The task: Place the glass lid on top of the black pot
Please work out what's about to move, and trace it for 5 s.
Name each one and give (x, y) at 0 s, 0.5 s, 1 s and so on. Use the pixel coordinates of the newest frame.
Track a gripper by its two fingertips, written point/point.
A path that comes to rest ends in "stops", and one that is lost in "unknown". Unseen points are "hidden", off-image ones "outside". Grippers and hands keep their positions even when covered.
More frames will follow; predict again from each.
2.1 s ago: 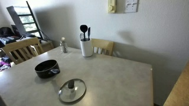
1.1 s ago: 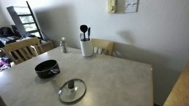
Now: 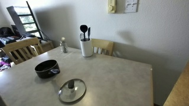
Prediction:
gripper: (2, 46)/outside (2, 46)/outside (2, 46)/outside (2, 46)/outside (2, 46)/outside (23, 47)/(13, 46) (37, 55)/(27, 53) (40, 58)/(28, 56) (53, 68)/(36, 67) (56, 68)/(38, 69) (63, 77)/(46, 77)

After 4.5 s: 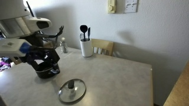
glass lid: (72, 90) (72, 90) (72, 90) (72, 90) (72, 90) (72, 90) (72, 90) (72, 90) (74, 89) (73, 83) (71, 71)
gripper: (56, 68)/(38, 69) (63, 76)/(46, 76) (68, 78)/(51, 80) (69, 76)/(53, 79) (71, 79)/(57, 80) (80, 82)/(66, 82) (79, 87)/(66, 87) (77, 87)/(68, 87) (76, 86)/(70, 86) (79, 82)/(73, 82) (80, 66)/(74, 67)

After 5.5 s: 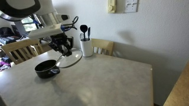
glass lid: (69, 58) (68, 58) (63, 54) (57, 54) (50, 55) (47, 57) (45, 59) (43, 62) (42, 64) (43, 64) (44, 65)
gripper: (71, 54)/(66, 56) (71, 55)/(65, 56) (65, 51)/(60, 52) (57, 50)/(52, 51) (51, 51)/(47, 52) (50, 50)/(46, 51) (46, 55)/(41, 55) (45, 59)/(40, 59) (44, 61)/(39, 61) (46, 61)/(41, 61) (46, 62)/(42, 62)

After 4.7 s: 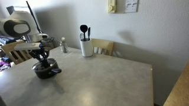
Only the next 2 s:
gripper: (46, 62)/(41, 62) (46, 62)/(42, 63) (47, 63)/(41, 63) (47, 57)/(35, 59) (42, 53)/(29, 55)

